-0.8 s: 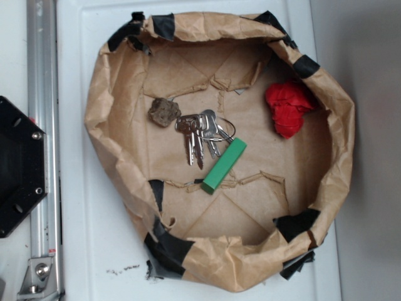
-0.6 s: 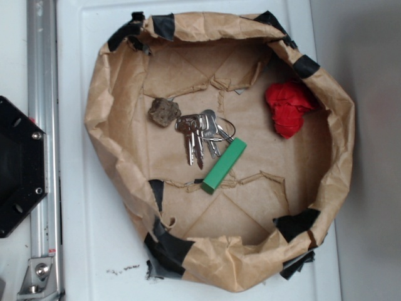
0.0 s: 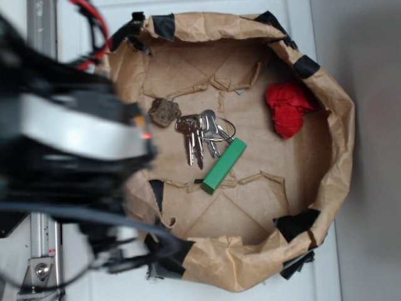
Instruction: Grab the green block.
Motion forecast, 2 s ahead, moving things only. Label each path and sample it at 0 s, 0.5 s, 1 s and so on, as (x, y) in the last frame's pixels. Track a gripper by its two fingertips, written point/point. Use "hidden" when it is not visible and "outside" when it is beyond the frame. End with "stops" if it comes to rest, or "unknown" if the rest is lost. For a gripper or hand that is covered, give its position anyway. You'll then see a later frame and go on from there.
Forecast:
black robot gripper: (100, 97)/(128, 245) (158, 103)/(204, 230) (197, 109)/(252, 219) (206, 113)/(258, 212) (212, 113)/(263, 204)

